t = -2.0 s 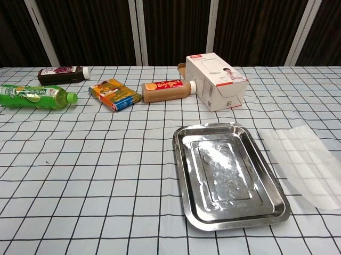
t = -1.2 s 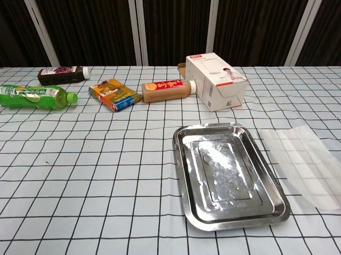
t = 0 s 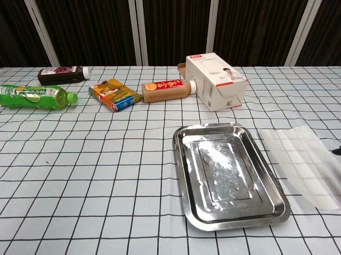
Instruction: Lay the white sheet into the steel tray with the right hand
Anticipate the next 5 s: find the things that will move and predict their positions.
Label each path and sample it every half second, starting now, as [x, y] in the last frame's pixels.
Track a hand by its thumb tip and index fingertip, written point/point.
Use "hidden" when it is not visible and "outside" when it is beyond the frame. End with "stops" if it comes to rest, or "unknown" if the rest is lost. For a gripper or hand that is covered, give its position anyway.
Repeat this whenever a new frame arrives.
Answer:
white paper sheet: [308, 165] [308, 165] [308, 165] [306, 163] [298, 158] [297, 158] [294, 151] [282, 138] [258, 146] [255, 164] [243, 159]
right robot hand: [340, 201]/[332, 152] [340, 203]/[339, 158] [340, 199]/[336, 155] [340, 194]/[332, 152] [340, 185]/[329, 160] [340, 180]/[340, 178] [333, 157]/[330, 159] [304, 114]/[300, 117] [269, 129]/[264, 132] [269, 180]/[265, 182] [244, 155]/[240, 157]

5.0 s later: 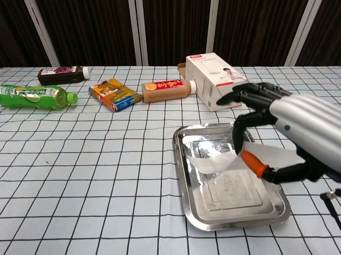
white paper sheet: [242, 158] [206, 139] [203, 156] [222, 165] [234, 176] [236, 178] [234, 173] [236, 175] stops
right robot hand: [242, 152]/[238, 154] [208, 112]/[203, 114] [217, 139]/[213, 142] [252, 181]/[248, 182] [269, 202]/[266, 203] [270, 206]/[267, 207] [267, 196]/[263, 197] [275, 192]/[239, 155] [283, 179]/[231, 157] [272, 190]/[227, 174] [272, 200]/[229, 185]

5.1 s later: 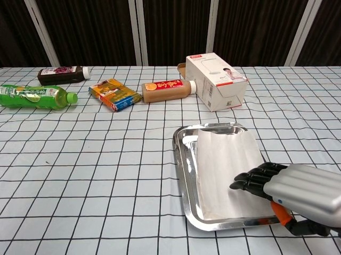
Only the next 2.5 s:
white paper sheet: [236, 175] [233, 175] [229, 176] stops
right robot hand: [272, 201]/[230, 186] [271, 205]/[229, 191] [269, 207]/[225, 193] [269, 211]/[224, 196] [269, 197]/[224, 179] [280, 162]/[235, 137]

